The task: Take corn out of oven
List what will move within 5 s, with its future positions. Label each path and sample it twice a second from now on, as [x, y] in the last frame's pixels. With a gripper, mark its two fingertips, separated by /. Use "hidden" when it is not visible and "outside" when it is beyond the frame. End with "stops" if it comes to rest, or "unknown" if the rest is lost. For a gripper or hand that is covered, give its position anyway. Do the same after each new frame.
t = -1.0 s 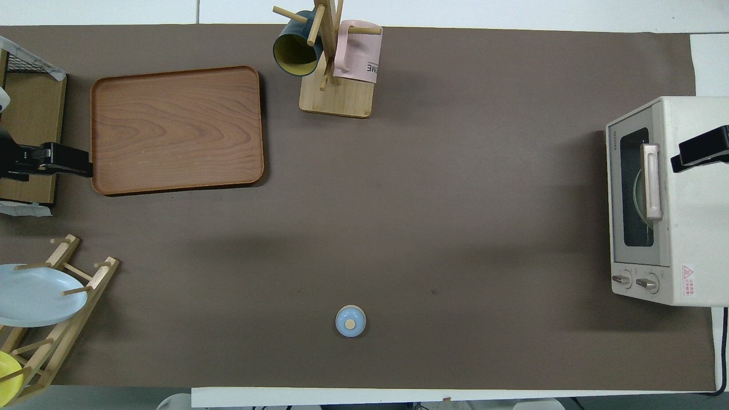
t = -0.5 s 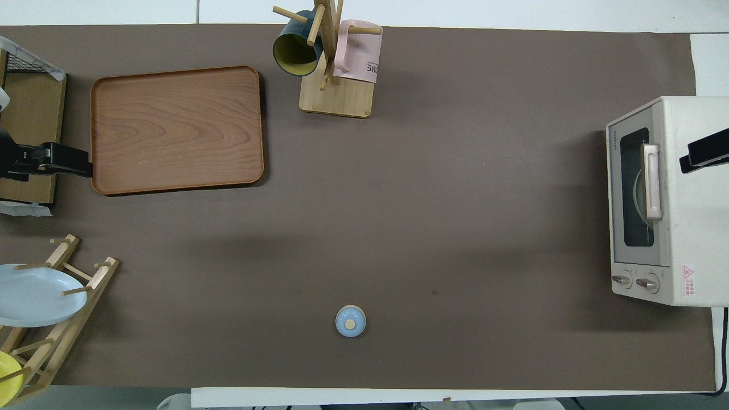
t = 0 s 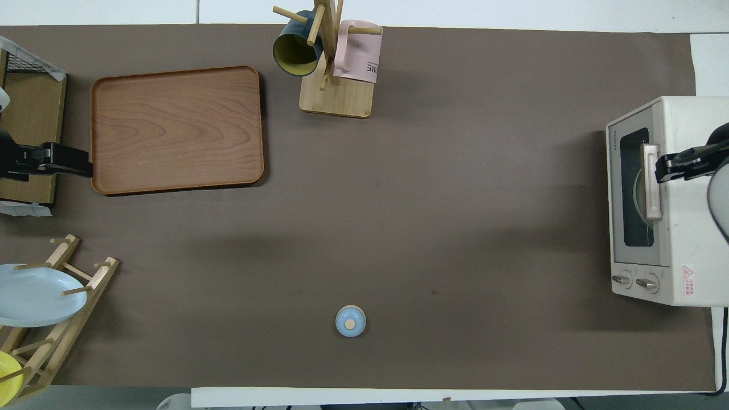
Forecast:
toaster oven door: [637, 184] [637, 184] [610, 187] [580, 192] stops
pale green plate: [670, 197] [670, 197] hidden [639, 202] [628, 201] [623, 200] hidden hidden [363, 205] [350, 209] [347, 210]
yellow corn cob: hidden hidden hidden [627, 199] [615, 199] [611, 199] hidden hidden [378, 208] [362, 211] [359, 212]
robot's left gripper: [85, 169]/[24, 173] [85, 169]/[24, 173] [85, 169]/[24, 173] [85, 169]/[24, 173] [85, 169]/[24, 173] [85, 169]/[24, 173] [85, 169]/[24, 173] [85, 169]/[24, 173] [85, 169]/[24, 173] [108, 172]/[52, 175] [295, 197]/[249, 197]
robot's right gripper: [689, 174]/[660, 177] [653, 187]/[652, 187] [584, 177]/[584, 177] [529, 171]/[526, 171] [570, 168]/[542, 165] [589, 188]/[561, 184] [587, 192]/[581, 191] [520, 173]/[518, 173] [337, 195]/[336, 195] [316, 188]/[301, 184] [541, 93]/[482, 84]

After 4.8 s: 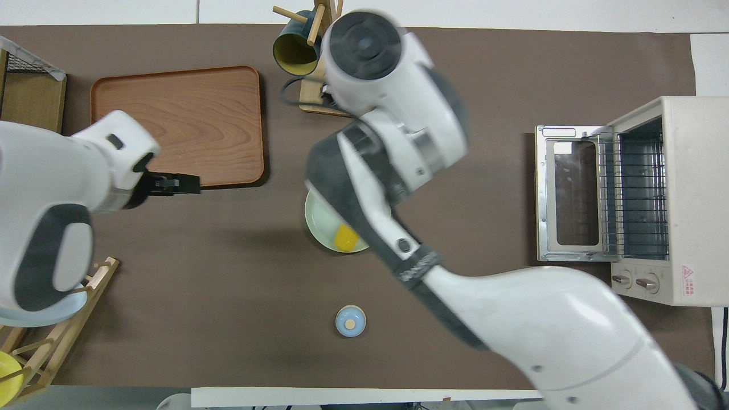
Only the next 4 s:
toaster oven door: [575, 194] [575, 194] [575, 194] [575, 194] [575, 194] [577, 194] [584, 191] [629, 185] [637, 184]
yellow corn cob: [359, 212] [359, 212] [355, 210] [270, 159] [182, 134] [197, 139] stops
robot's left gripper: [198, 185]/[148, 186] [368, 211]/[326, 211] [368, 205]/[343, 205] [285, 154]/[263, 154] [195, 132]/[174, 131] [177, 125]/[132, 123] [78, 151]/[17, 153] [83, 153]/[22, 154] [84, 157]/[24, 158]
robot's right gripper: [394, 116]/[354, 106] [689, 110]/[619, 108] outside/[674, 159] [676, 148]/[618, 150] [532, 172]/[516, 172] [523, 183]/[523, 184] [540, 179]/[540, 179] [637, 165]/[634, 166] [727, 172]/[677, 179]

